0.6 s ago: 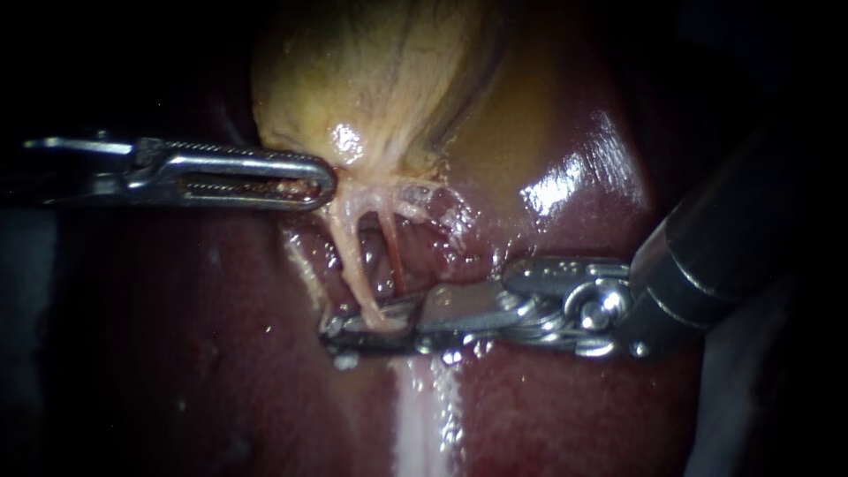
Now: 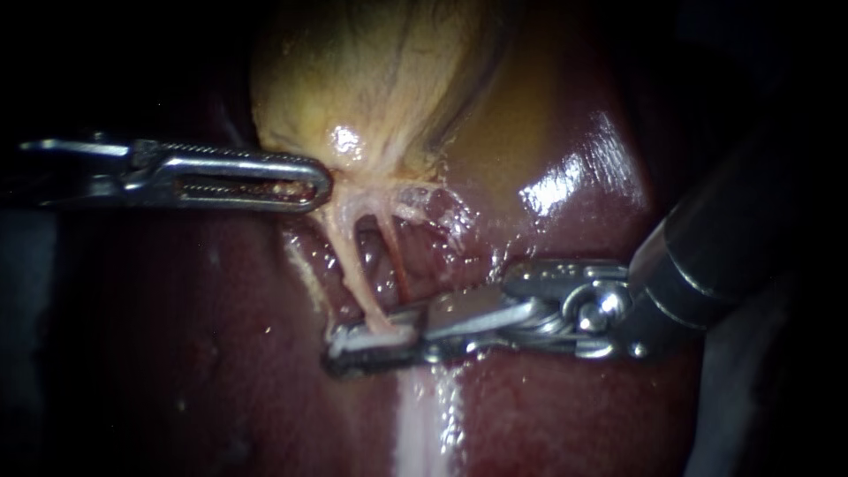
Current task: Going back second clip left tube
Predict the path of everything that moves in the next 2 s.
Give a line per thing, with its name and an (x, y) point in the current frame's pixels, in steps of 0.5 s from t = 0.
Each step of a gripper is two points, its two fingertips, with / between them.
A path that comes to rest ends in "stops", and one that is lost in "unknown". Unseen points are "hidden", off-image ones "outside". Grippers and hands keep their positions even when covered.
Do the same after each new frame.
right gripper: (333, 334)/(326, 366) (352, 309)/(344, 368) (418, 280)/(415, 355) (478, 254)/(480, 344) (496, 246)/(501, 339)

